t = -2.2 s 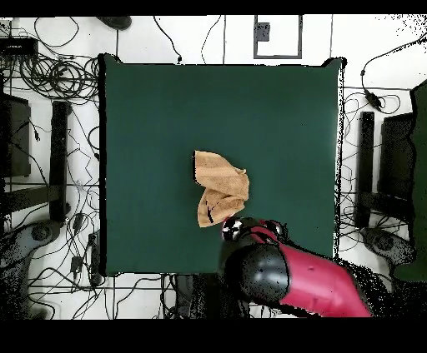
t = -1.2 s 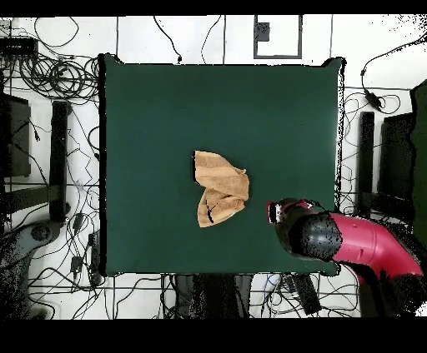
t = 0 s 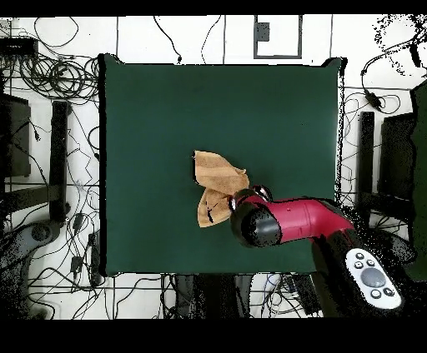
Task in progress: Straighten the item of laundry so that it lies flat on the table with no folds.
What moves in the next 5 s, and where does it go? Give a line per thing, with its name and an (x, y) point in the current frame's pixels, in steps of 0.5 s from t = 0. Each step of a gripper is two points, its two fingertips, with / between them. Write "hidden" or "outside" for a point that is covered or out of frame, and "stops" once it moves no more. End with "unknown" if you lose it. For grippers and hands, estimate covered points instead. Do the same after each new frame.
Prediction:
tan towel: (220, 189) (220, 189) (220, 189) (218, 189) (217, 187) (217, 186) (218, 186) (220, 185) (223, 183) (226, 182) (226, 181)
gripper: (241, 193)/(253, 188) (239, 188)/(252, 182) (225, 178)/(237, 172) (208, 181)/(219, 175) (208, 176)/(219, 171) (209, 173)/(220, 168) (209, 170)/(221, 166) (211, 168)/(223, 164) (219, 163)/(231, 160) stops

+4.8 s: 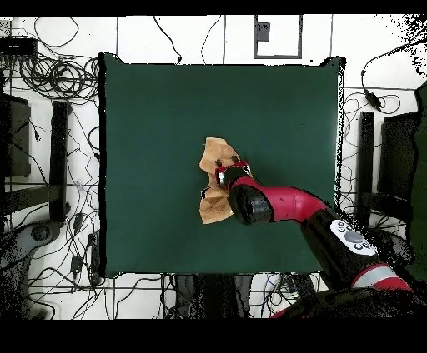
gripper: (220, 161)/(232, 158) (220, 161)/(232, 158) (217, 158)/(229, 154) (223, 152)/(236, 148) (241, 147)/(255, 144) (244, 149)/(257, 146) (253, 151)/(266, 148) (260, 146)/(274, 142) (250, 143)/(264, 139) (237, 142)/(250, 137) (210, 148)/(223, 142)

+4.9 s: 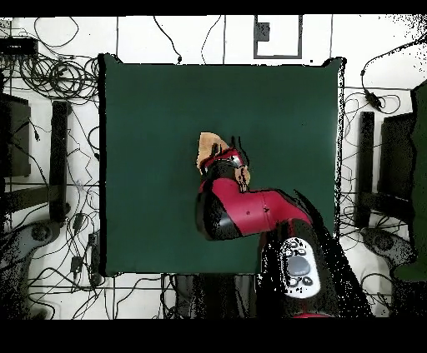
gripper: (222, 143)/(235, 138) (196, 152)/(207, 145) (202, 152)/(213, 145) (208, 159)/(218, 151) (201, 160)/(211, 151) (184, 158)/(193, 149) (177, 168)/(186, 158) (181, 184)/(189, 174) (184, 193)/(191, 182) (199, 187)/(207, 176) (211, 179)/(218, 167)

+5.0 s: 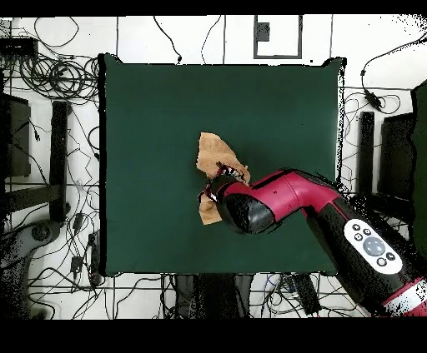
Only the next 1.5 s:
gripper: (212, 177)/(219, 166) (213, 176)/(221, 165) (208, 179)/(216, 169) (203, 178)/(211, 168)

